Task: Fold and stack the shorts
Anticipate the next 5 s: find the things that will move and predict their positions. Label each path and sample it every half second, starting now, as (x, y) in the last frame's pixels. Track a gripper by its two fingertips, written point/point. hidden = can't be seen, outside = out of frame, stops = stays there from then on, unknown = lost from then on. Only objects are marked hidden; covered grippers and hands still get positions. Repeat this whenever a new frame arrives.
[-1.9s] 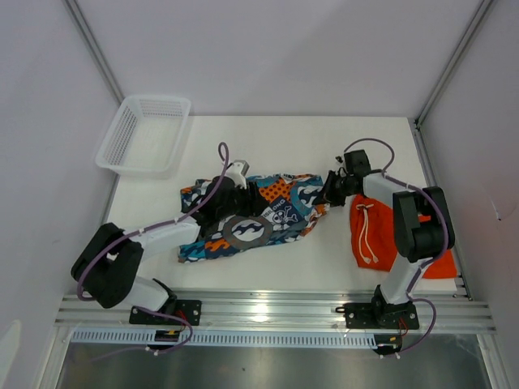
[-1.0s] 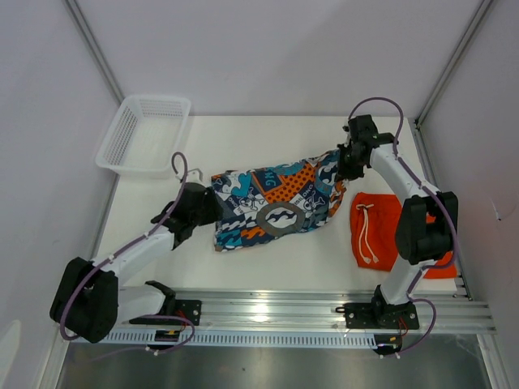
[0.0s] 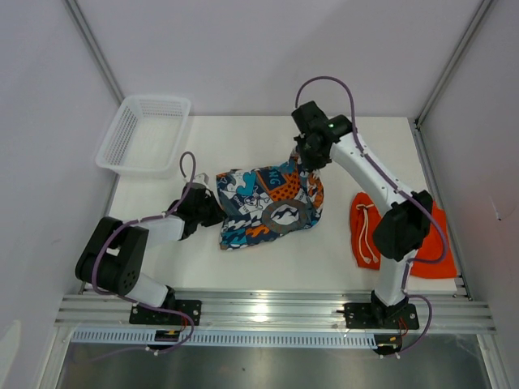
blue and orange patterned shorts: (270, 203) (264, 208) (260, 211) (256, 213) (255, 215) (253, 214) stops
robot's left gripper: (224, 216)/(225, 215) (224, 219)/(225, 218) (225, 219)/(226, 219) (224, 219)/(225, 219) (221, 224)/(222, 224) (221, 226)/(222, 226) (222, 226)/(223, 226) (221, 227)/(222, 227) stops
robot's right gripper: (311, 170)/(311, 170) (280, 186)/(280, 186) (266, 191)/(267, 190) (256, 198)/(256, 198) (254, 212)/(255, 212) (248, 216)/(250, 215) (246, 209)/(246, 209) (248, 203)/(248, 203) (245, 200)/(245, 200) (241, 211)/(242, 211) (230, 212)/(241, 211)

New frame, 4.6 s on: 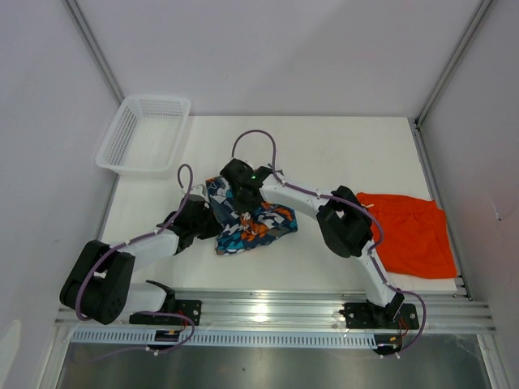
robot's left gripper: (220, 228)/(221, 228) (215, 226)/(216, 225) (209, 215)/(210, 214) (209, 213)/(211, 212) (217, 202)/(219, 201) (239, 192)/(240, 191) (245, 198)/(245, 198) (242, 178)/(245, 177) (230, 200)/(251, 194) (220, 215)/(241, 209) (218, 218)/(240, 212)
robot's right gripper: (238, 213)/(244, 212) (230, 207)/(239, 207) (242, 203)/(244, 203) (230, 228)/(230, 228) (230, 225)/(234, 225) (249, 218)/(251, 218) (252, 232)/(253, 232) (261, 178)/(274, 179) (287, 178)/(303, 183) (277, 183)/(286, 186) (287, 177)/(287, 177)

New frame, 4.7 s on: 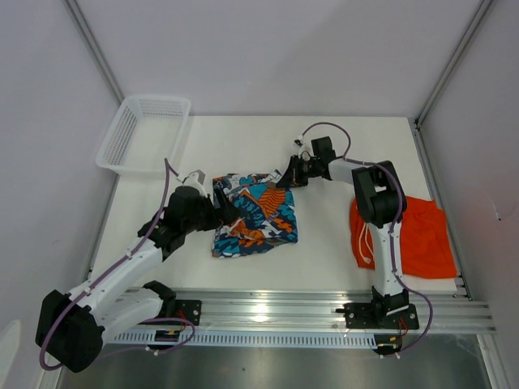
blue and orange patterned shorts: (255, 216) (247, 206) (240, 200) (233, 202) (238, 199) (247, 195) (255, 193) (259, 192) (258, 192) (256, 192) (264, 192)
robot's left gripper: (218, 218)/(240, 212) (218, 218)/(240, 212) (206, 216)/(228, 207) (190, 197)/(212, 187) (186, 202)/(207, 192) (186, 203)/(208, 193) (200, 203)/(221, 194) (212, 201)/(230, 192) (218, 196)/(234, 189) (227, 195)/(230, 193) (234, 192)/(234, 192)
robot's right gripper: (278, 186)/(278, 186) (303, 186)/(307, 191) (280, 220)/(299, 227) (257, 207)/(273, 215) (251, 208)/(259, 210) (267, 202)/(267, 202) (287, 190)/(300, 191) (283, 189)/(294, 192) (281, 189)/(290, 192) (282, 193)/(284, 194) (279, 195)/(279, 195)

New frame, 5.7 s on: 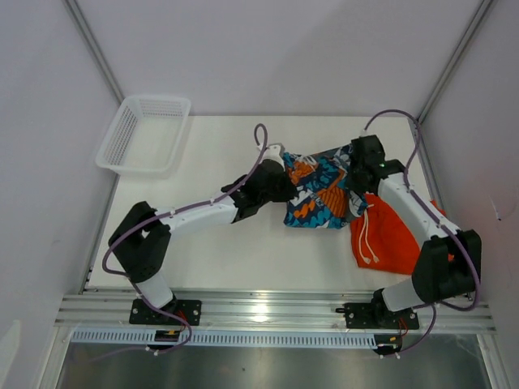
blue and orange patterned shorts: (324, 189) (372, 207) (391, 224) (393, 230) (394, 233) (394, 232) stops
robot's left gripper: (295, 189)/(295, 189) (348, 216)/(348, 216) (367, 228)/(367, 228) (370, 231)/(370, 231) (352, 231)/(374, 236) (339, 219)/(361, 222) (334, 216)/(355, 219) (333, 210)/(355, 213) (329, 209)/(351, 213) (318, 205)/(340, 207) (324, 205)/(345, 208)
robot's right gripper: (352, 187)/(352, 187) (408, 200)/(408, 200) (426, 217)/(426, 217) (428, 225)/(428, 225) (428, 203)/(448, 221) (395, 187)/(408, 205) (381, 200)/(384, 216) (385, 198)/(389, 213) (366, 190)/(370, 205) (351, 202)/(352, 217) (376, 168)/(385, 178)

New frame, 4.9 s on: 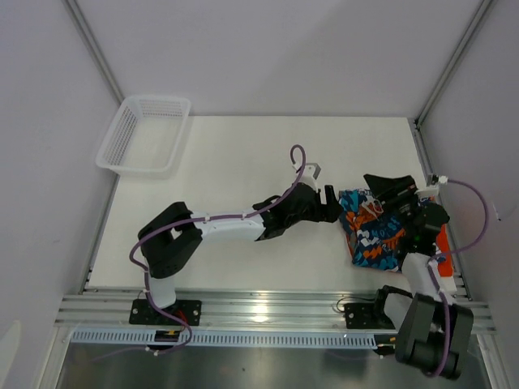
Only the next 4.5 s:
robot's left gripper: (320, 205)/(342, 208) (349, 214)/(366, 221) (368, 234)/(379, 243) (376, 249)/(383, 255) (364, 260)/(371, 261) (365, 245)/(378, 248) (314, 219)/(333, 224) (220, 212)/(246, 211) (192, 227)/(218, 224) (190, 230)/(216, 226)
robot's right gripper: (367, 175)/(374, 185) (399, 191)/(398, 202) (390, 208)/(387, 216) (401, 193)/(398, 205) (401, 192)/(401, 206) (403, 186)/(403, 202) (362, 181)/(368, 194) (330, 187)/(351, 186) (327, 211)/(349, 209) (330, 209)/(353, 207)

